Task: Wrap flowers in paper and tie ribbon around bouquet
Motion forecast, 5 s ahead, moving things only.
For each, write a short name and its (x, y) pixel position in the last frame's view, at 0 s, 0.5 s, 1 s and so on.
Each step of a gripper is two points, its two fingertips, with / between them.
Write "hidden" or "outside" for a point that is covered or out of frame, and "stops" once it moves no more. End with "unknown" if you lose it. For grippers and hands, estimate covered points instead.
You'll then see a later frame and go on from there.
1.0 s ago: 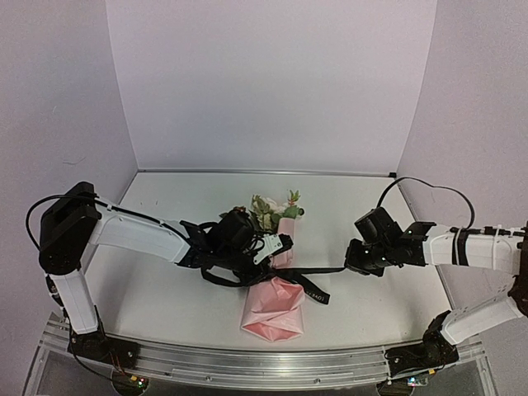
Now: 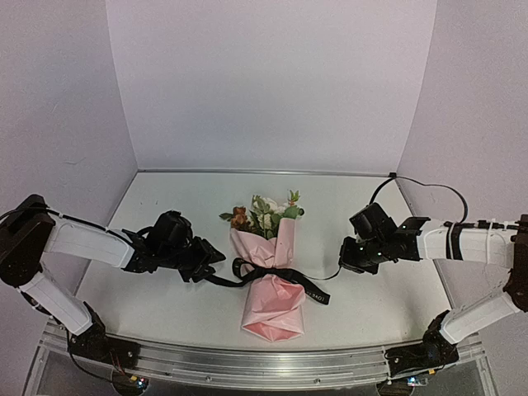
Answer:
flower bouquet in pink paper: (269, 267) (269, 267) (269, 267) (268, 267) (265, 267) (263, 267) (261, 268) (264, 269) (260, 269) (252, 268) (245, 267)
black printed ribbon: (272, 276) (272, 276) (272, 276) (270, 275) (264, 274) (257, 273) (253, 273) (256, 274) (255, 275) (250, 275) (246, 275)
left gripper: (225, 257)/(214, 271) (235, 267)/(227, 279) (242, 268)/(235, 278) (238, 269)/(234, 275) (235, 265)/(232, 270) (232, 261)/(229, 265) (229, 258)/(226, 262) (220, 258)/(219, 262) (214, 253)/(211, 257) (208, 245)/(204, 249) (202, 237)/(196, 242)
right gripper: (339, 263)/(342, 266) (339, 263)/(342, 266) (338, 263)/(341, 266) (332, 266)/(336, 269) (319, 276)/(323, 280) (306, 286)/(310, 291) (298, 292)/(302, 298) (310, 288)/(313, 293) (315, 284)/(320, 292) (318, 281)/(324, 292) (320, 279)/(328, 292)

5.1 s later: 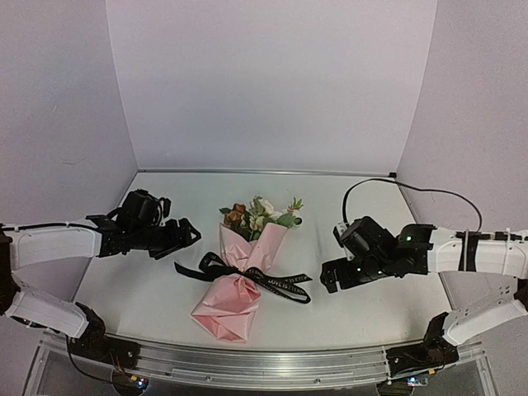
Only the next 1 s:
left gripper: (200, 235)/(195, 240) (199, 175)/(193, 181) (193, 172)/(188, 177)
right gripper: (321, 278)/(329, 292) (337, 237)/(342, 255) (337, 232)/(342, 251)

